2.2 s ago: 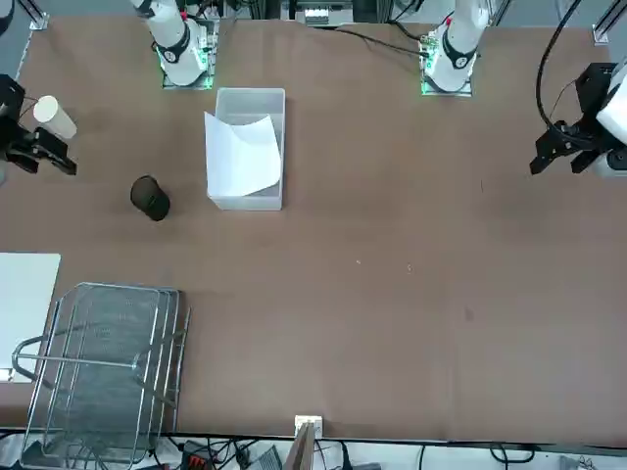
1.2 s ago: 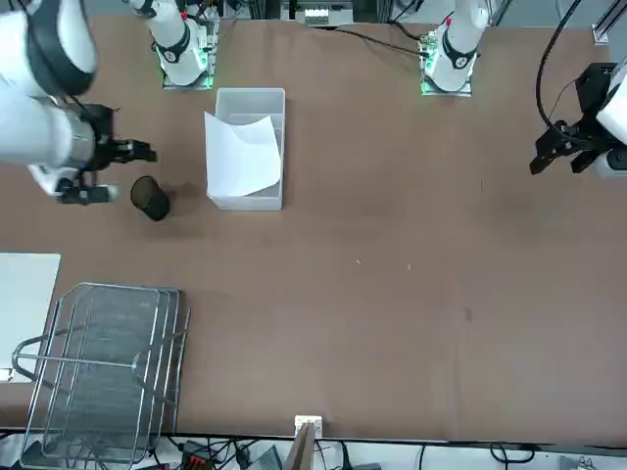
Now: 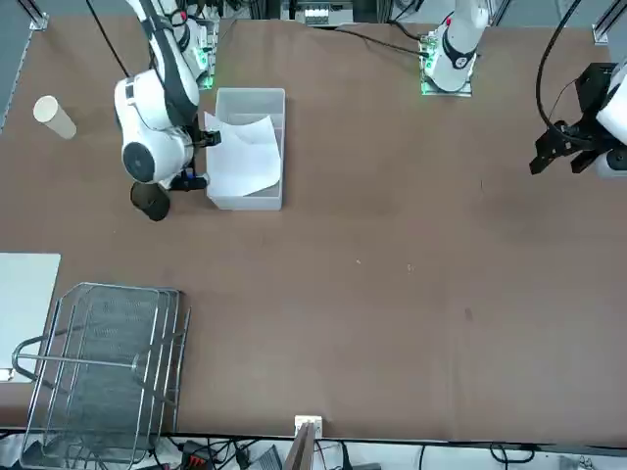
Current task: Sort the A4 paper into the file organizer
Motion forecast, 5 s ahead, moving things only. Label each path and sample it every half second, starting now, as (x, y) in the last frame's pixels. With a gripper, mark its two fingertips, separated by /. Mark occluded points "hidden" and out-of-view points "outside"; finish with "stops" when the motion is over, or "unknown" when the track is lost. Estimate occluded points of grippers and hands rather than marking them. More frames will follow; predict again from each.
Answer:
white A4 paper sheet: (242, 157) (242, 157) (242, 157) (242, 157) (242, 157) (236, 158) (204, 168) (155, 204) (111, 255) (83, 288) (81, 303)
left gripper: (219, 138)/(207, 141) (220, 138)/(208, 141) (220, 138)/(210, 141) (220, 138)/(213, 141) (218, 138)/(215, 141) (209, 138)/(206, 141) (176, 142)/(174, 146) (125, 167)/(123, 171) (76, 209)/(73, 212) (53, 239)/(50, 243) (53, 255)/(49, 259)

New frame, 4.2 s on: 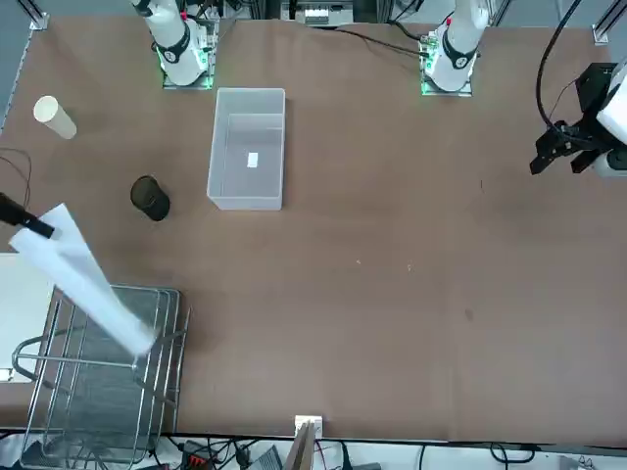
white A4 paper sheet: (84, 281) (82, 296) (79, 310) (79, 326) (84, 345) (89, 365) (93, 380) (92, 385) (92, 385) (92, 383) (94, 380)
left gripper: (53, 231)/(50, 235) (53, 247)/(50, 251) (53, 262)/(49, 266) (58, 278)/(54, 282) (77, 292)/(73, 296) (96, 306)/(92, 310) (111, 319)/(107, 322) (116, 324)/(112, 328) (120, 314)/(114, 333) (122, 303)/(116, 331) (112, 296)/(104, 300)

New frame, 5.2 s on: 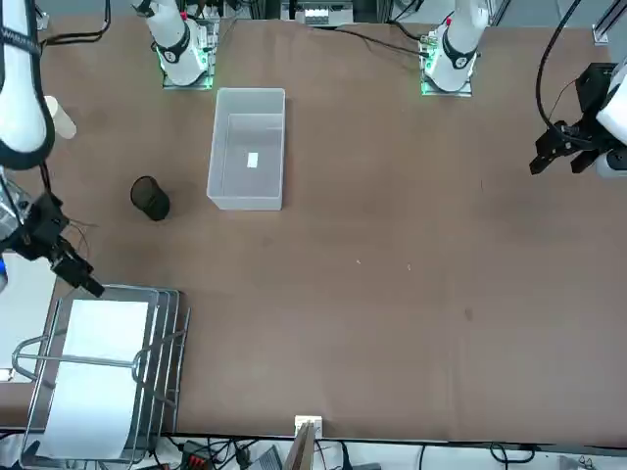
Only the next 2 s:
left gripper: (102, 292)/(91, 272) (88, 244)/(61, 235) (69, 194)/(31, 190) (68, 161)/(27, 158) (74, 149)/(33, 147)

